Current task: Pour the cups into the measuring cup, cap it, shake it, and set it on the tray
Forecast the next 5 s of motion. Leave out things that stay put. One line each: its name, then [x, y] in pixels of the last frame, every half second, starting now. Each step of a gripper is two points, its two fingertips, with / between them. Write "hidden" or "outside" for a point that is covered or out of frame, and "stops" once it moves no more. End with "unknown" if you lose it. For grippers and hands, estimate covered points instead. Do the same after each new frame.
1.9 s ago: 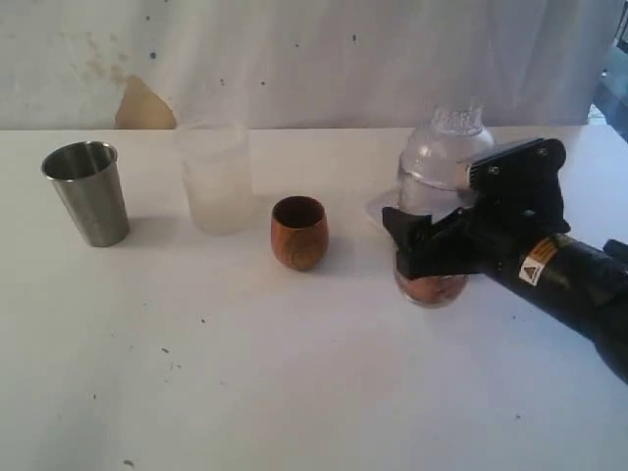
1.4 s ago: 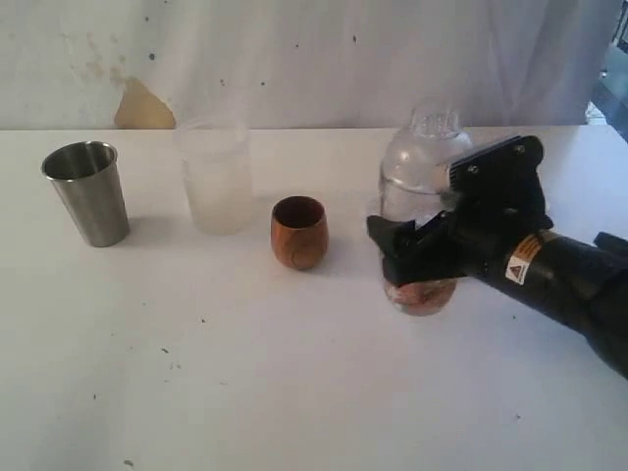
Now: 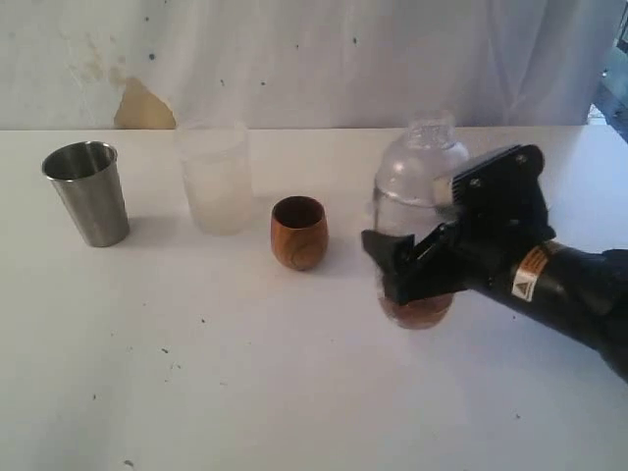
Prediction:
clear plastic shaker: [421, 222] [425, 202] [430, 182] [423, 177] [413, 144] [388, 93] [354, 83] [327, 83] [303, 86] [287, 86] [278, 77]
robot's right gripper: [370, 237]/[434, 204] [391, 198]/[461, 172] [367, 195]/[437, 166] [362, 210]/[430, 176] [364, 153]/[435, 124] [344, 116]/[408, 83] [320, 101]/[369, 59] [293, 104]/[328, 52] [285, 118]/[306, 58] [281, 119]/[293, 55] [274, 107]/[276, 41]

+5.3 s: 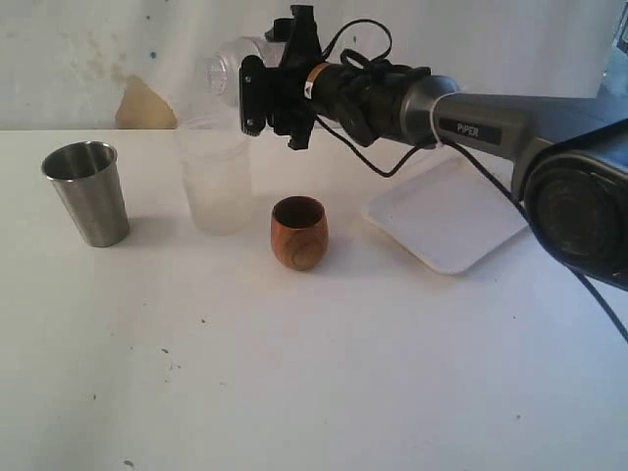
clear plastic shaker: [278, 76] [280, 65] [289, 76] [287, 69] [284, 65] [282, 61] [282, 60] [282, 57] [281, 55] stops
robot's right gripper: [271, 102]/[271, 38] [278, 91]/[273, 27] [289, 100]/[277, 40] [287, 93]/[272, 34] [286, 85]/[266, 28] [285, 83]/[265, 26] [286, 78]/[261, 24] [285, 72]/[258, 20] [287, 68]/[254, 20] [285, 64]/[253, 15] [284, 59]/[250, 12]

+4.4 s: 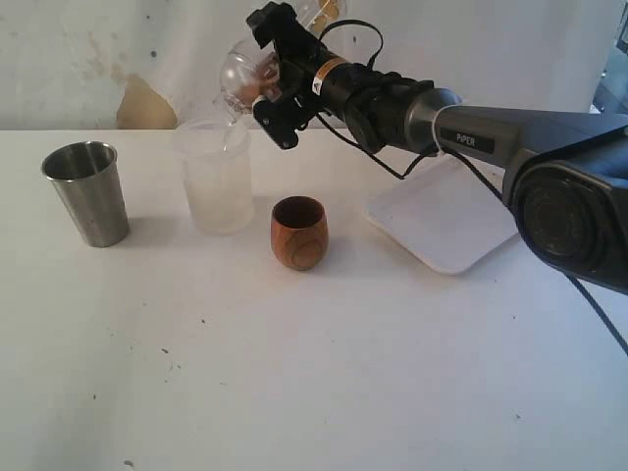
clear plastic shaker: [281, 52] [280, 51] [280, 49] [280, 49] [281, 50] [281, 56] [281, 55] [281, 54] [279, 54] [306, 50] [354, 42]
robot's right gripper: [285, 65]/[253, 17] [284, 60]/[251, 12] [286, 58]/[250, 13] [287, 58]/[251, 13] [289, 61]/[252, 17] [288, 64]/[251, 23] [289, 63]/[251, 22] [288, 63]/[252, 21] [280, 70]/[261, 14] [272, 81]/[280, 18] [330, 59]/[375, 17]

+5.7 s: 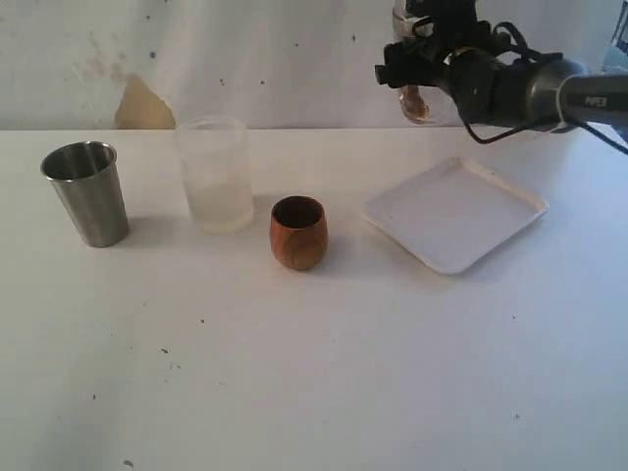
clear plastic shaker: [423, 47] [461, 85] [479, 113] [463, 142] [457, 164] [452, 166] [452, 159] [452, 168] stops
robot's right gripper: [390, 49]/[449, 33] [421, 90]/[483, 83] [436, 110]/[498, 109] [422, 144]/[482, 135] [418, 164]/[476, 154] [417, 159]/[476, 148] [419, 142]/[478, 137] [417, 158]/[481, 151] [415, 145]/[486, 137] [422, 90]/[500, 80] outside

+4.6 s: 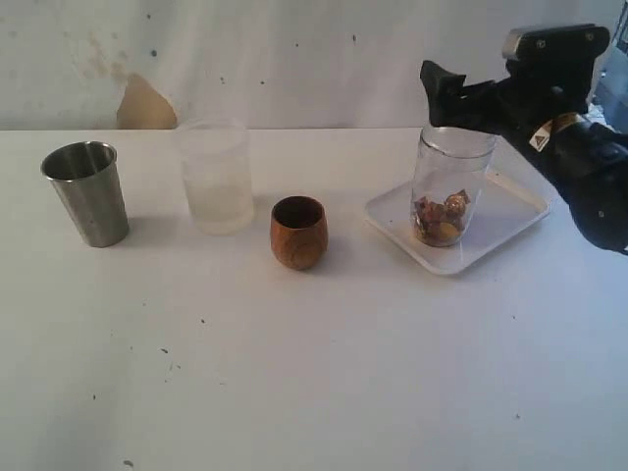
robot's right gripper: [426, 67]/[507, 57] outside [567, 27]/[567, 27] outside outside outside outside outside outside outside outside

